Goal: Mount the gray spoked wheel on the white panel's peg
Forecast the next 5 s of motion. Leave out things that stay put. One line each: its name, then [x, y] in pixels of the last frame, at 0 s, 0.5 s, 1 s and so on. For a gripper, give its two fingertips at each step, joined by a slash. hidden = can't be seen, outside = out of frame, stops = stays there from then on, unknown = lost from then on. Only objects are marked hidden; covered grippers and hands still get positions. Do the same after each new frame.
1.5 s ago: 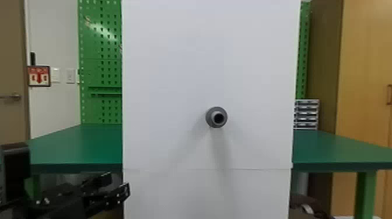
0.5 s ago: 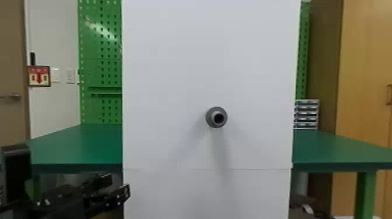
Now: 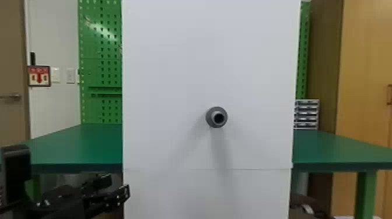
gray spoked wheel: hidden hidden [221, 215] [214, 192] [204, 165] [197, 157] [190, 150] [201, 152] [218, 142] [217, 137] [218, 131]
robot's right gripper: outside outside outside [268, 202]/[274, 203] [256, 177]/[261, 178] [257, 168]/[262, 169] [249, 160]/[254, 161] [259, 164]/[264, 165] [277, 158]/[281, 159] [273, 153]/[278, 155] [273, 148]/[278, 150]

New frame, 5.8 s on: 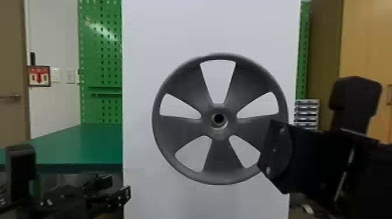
gray spoked wheel: [220, 119] [222, 116] [222, 117] [225, 118] [228, 118] [230, 119] [231, 119] [230, 121] [228, 119] [225, 117] [217, 114]
robot's right gripper: [273, 136]/[278, 137] [275, 133]/[279, 135] [275, 134]/[279, 135] [275, 132]/[279, 133] [277, 134]/[281, 135] [277, 133]/[281, 134] [277, 134]/[281, 136] [276, 134]/[280, 135] [277, 135]/[281, 135] [270, 128]/[273, 129] [260, 125]/[264, 126]

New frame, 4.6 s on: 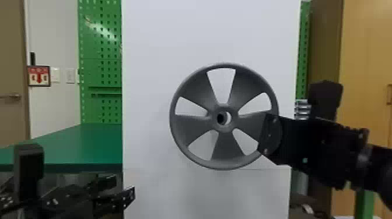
gray spoked wheel: [224, 116] [215, 113] [221, 114] [227, 114] [228, 116] [225, 117] stops
robot's right gripper: [268, 128]/[271, 129] [259, 125]/[262, 126] [263, 126]/[267, 127] [269, 126]/[272, 127] [269, 127]/[273, 128] [263, 129]/[266, 130] [264, 127]/[267, 128] [261, 127]/[265, 128] [262, 129]/[266, 129] [266, 127]/[270, 128] [267, 126]/[270, 127]

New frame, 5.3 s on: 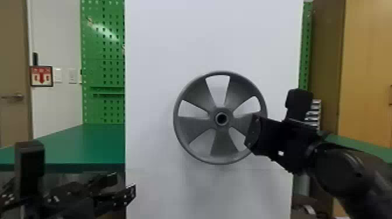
robot's left gripper: [122, 172]/[138, 181] [121, 172]/[138, 181] [121, 171]/[138, 181] [121, 171]/[137, 181] [121, 172]/[137, 181] [120, 172]/[137, 181] [119, 172]/[135, 181] [118, 172]/[135, 181] [113, 163]/[130, 173] stops
robot's right gripper: [262, 127]/[265, 128] [262, 128]/[265, 129] [263, 127]/[266, 128] [259, 125]/[272, 129] [251, 122]/[276, 130] [248, 121]/[279, 130] [244, 123]/[276, 132] [236, 133]/[271, 143] [227, 183]/[265, 189] outside outside

